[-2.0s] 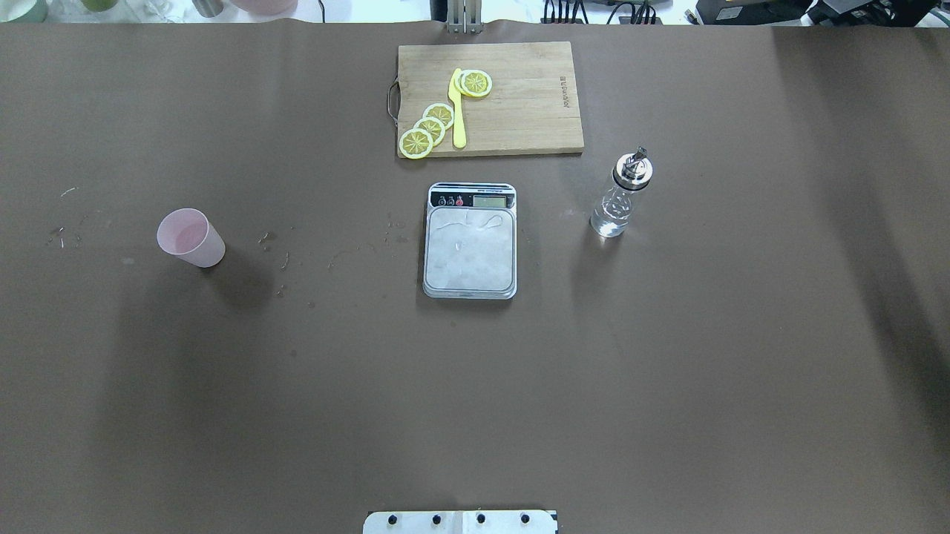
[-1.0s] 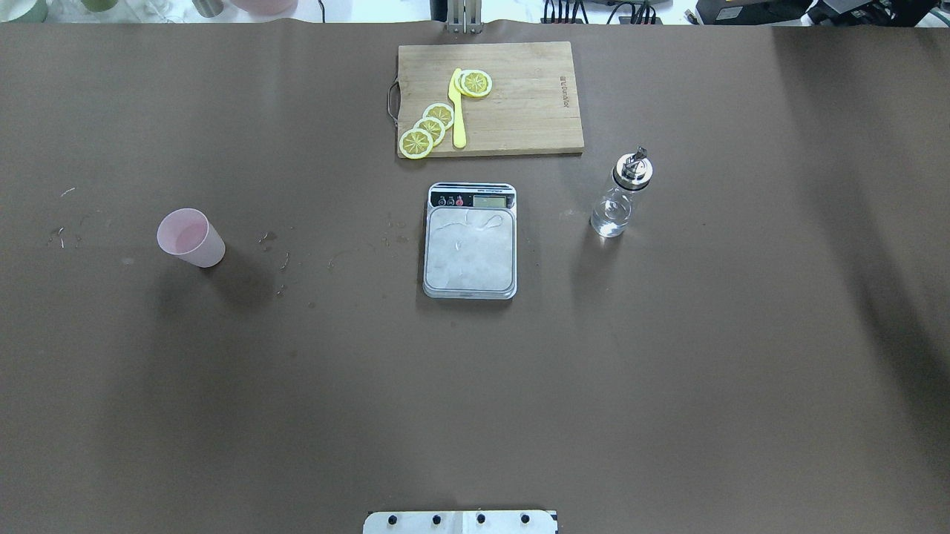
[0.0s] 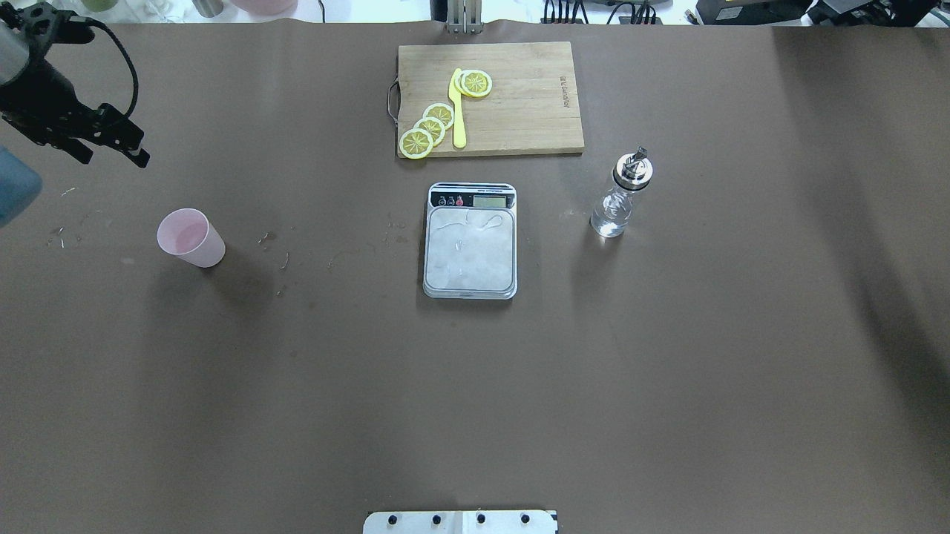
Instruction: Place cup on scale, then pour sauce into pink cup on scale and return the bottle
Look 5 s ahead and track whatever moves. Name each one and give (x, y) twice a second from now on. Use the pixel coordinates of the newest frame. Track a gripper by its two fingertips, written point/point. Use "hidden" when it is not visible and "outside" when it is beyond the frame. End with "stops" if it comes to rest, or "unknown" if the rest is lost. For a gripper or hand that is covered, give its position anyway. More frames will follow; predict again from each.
pink plastic cup: (192, 239) (192, 239) (192, 239) (192, 239) (192, 239) (192, 239) (192, 239) (194, 238) (199, 235) (209, 231) (267, 215)
robot's left gripper: (90, 158)/(143, 162) (130, 178)/(180, 186) (137, 183)/(185, 192) (139, 183)/(188, 192) (141, 195)/(188, 205) (130, 207)/(176, 218) (134, 211)/(179, 222) (146, 218)/(178, 225) (171, 227)/(182, 229) (190, 225)/(191, 225) (245, 203)/(246, 203)
robot's right gripper: outside outside (932, 180)/outside (916, 210)/outside (876, 223)/(904, 184) (851, 228)/(876, 187) (821, 221)/(845, 179) (803, 218)/(826, 176) (798, 218)/(822, 177) (798, 217)/(821, 176) (792, 212)/(815, 172)

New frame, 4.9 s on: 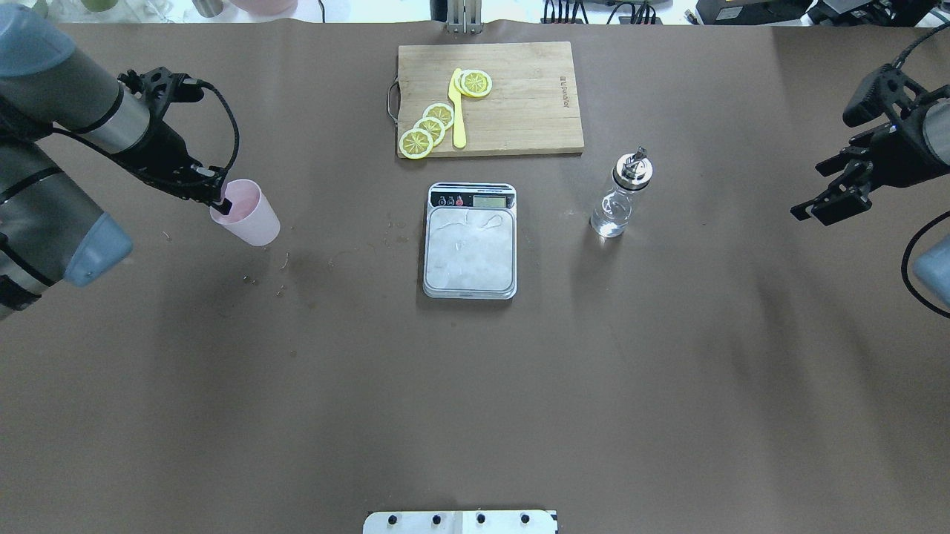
pink plastic cup: (246, 214) (340, 221) (412, 233) (459, 246) (474, 246) (471, 241) (465, 230) stops
robot's left gripper: (228, 209)/(229, 209) (319, 213)/(321, 213) (391, 230)/(393, 229) (436, 243)/(438, 243) (453, 246)/(455, 246) (448, 240)/(450, 240) (440, 226)/(442, 226) (441, 224)/(444, 224) (425, 225)/(464, 221) (406, 217)/(461, 211) (309, 183)/(366, 179)
robot's right gripper: (794, 214)/(817, 173) (781, 212)/(803, 171) (776, 216)/(798, 175) (772, 218)/(794, 178) (767, 223)/(788, 182) (766, 223)/(787, 183) (765, 224)/(786, 184) (765, 226)/(786, 185) (764, 226)/(785, 185) (760, 228)/(780, 187) (734, 228)/(752, 186)

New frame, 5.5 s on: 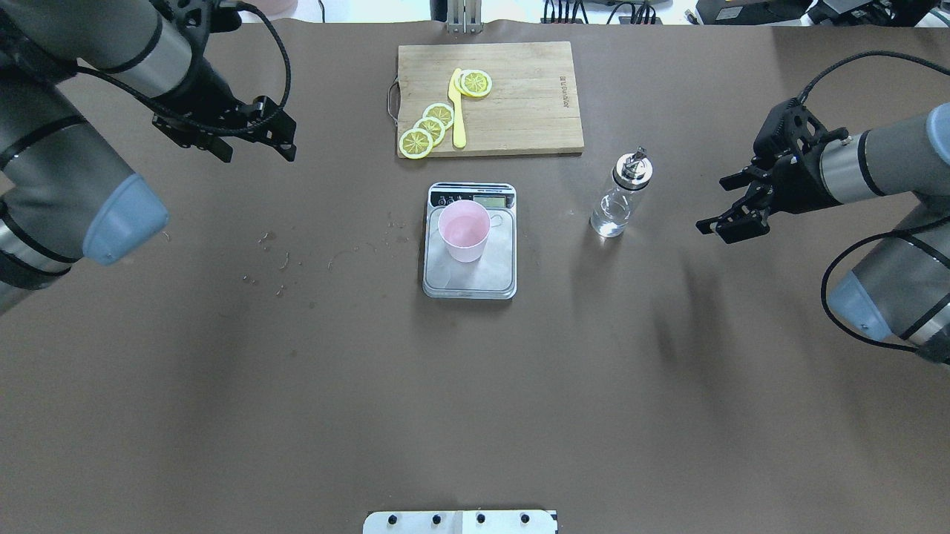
robot's left gripper: (235, 156)/(293, 155) (159, 122)/(219, 123) (52, 124)/(112, 131) outside/(36, 135) outside/(28, 132) stops
robot's right gripper: (700, 227)/(721, 187) (688, 216)/(714, 179) (664, 227)/(692, 191) (642, 243)/(671, 207) (628, 234)/(659, 198) (622, 219)/(656, 182) (619, 221)/(653, 185) (616, 223)/(651, 187) (610, 221)/(644, 185) (607, 218)/(641, 184) (605, 215)/(638, 182)

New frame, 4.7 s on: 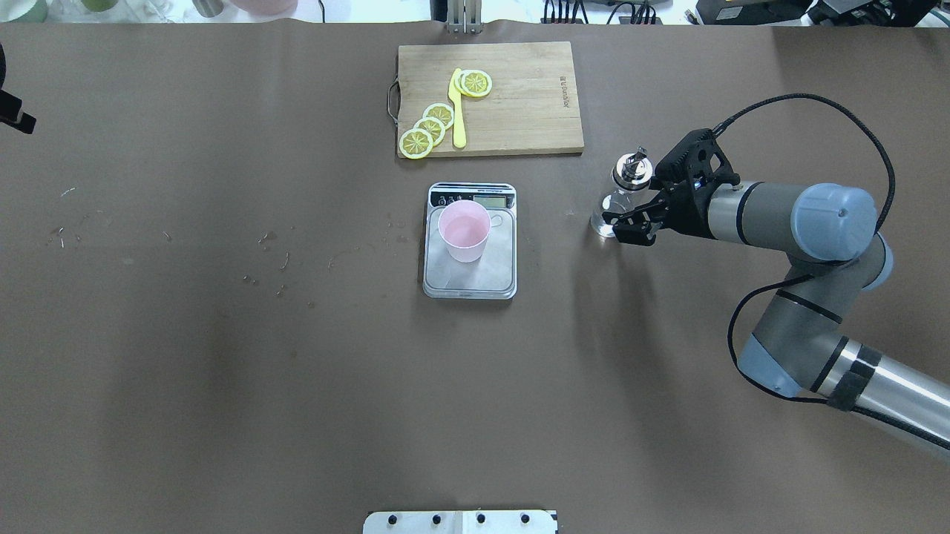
clear glass bottle with metal spout: (620, 196) (620, 196) (620, 196) (617, 197) (616, 194) (615, 187) (615, 179) (616, 174) (615, 195) (613, 206) hidden
robot's left gripper: outside/(29, 127) outside/(29, 127) outside/(29, 127) outside/(29, 127) outside/(28, 128) outside/(28, 128) outside/(24, 130) outside outside outside outside
robot's right gripper: (606, 217)/(639, 183) (604, 213)/(637, 181) (602, 207)/(633, 177) (599, 199)/(626, 175) (599, 196)/(625, 173) (597, 188)/(625, 168) (596, 170)/(626, 149) (592, 173)/(624, 150) (591, 193)/(626, 168) (589, 214)/(624, 185) (586, 231)/(619, 199)

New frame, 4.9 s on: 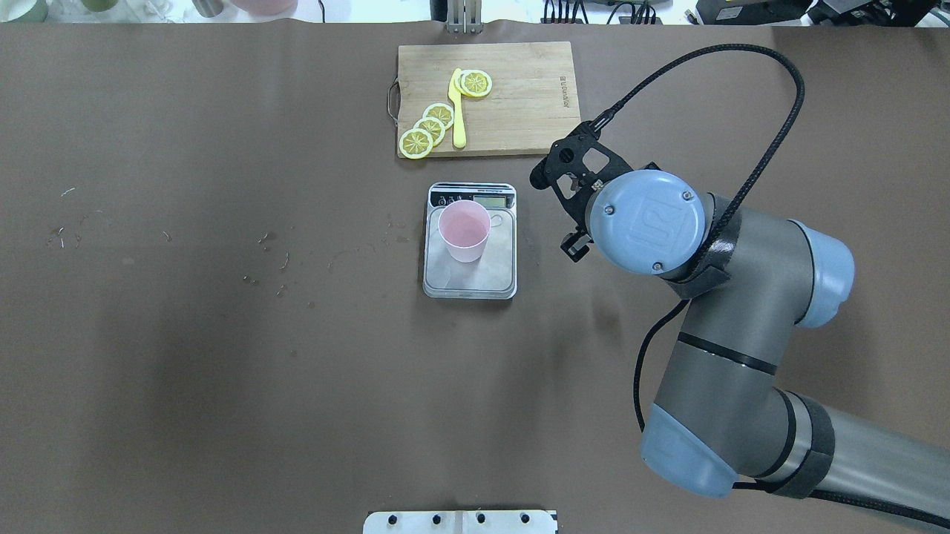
clear glass bottle with metal spout: hidden hidden hidden hidden hidden (594, 208) (588, 207) (572, 207) (569, 198) (567, 189) (567, 178)
robot's right gripper: (587, 227)/(621, 196) (582, 240)/(613, 207) (568, 239)/(596, 204) (559, 234)/(584, 198) (561, 224)/(583, 186) (572, 217)/(592, 177) (570, 221)/(586, 180) (552, 224)/(565, 183) (549, 218)/(559, 177) (552, 209)/(558, 166) (557, 194)/(559, 151)

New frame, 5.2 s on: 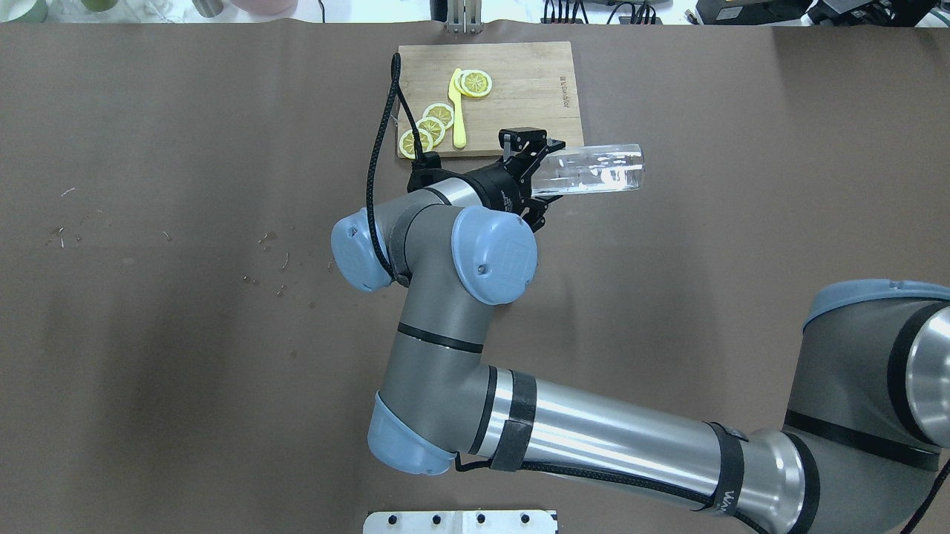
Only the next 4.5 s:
clear glass bottle with metal spout: (568, 174) (570, 170) (566, 169) (565, 169) (564, 169) (586, 148) (609, 126) (637, 117) (672, 129) (707, 141)
robot's right gripper: (559, 190)/(560, 147) (562, 187)/(561, 144) (558, 188)/(555, 146) (560, 188)/(557, 146) (551, 185)/(553, 144) (556, 167)/(569, 127) (578, 147)/(599, 110) (623, 117)/(652, 83) (664, 113)/(701, 85) (689, 139)/(726, 120)

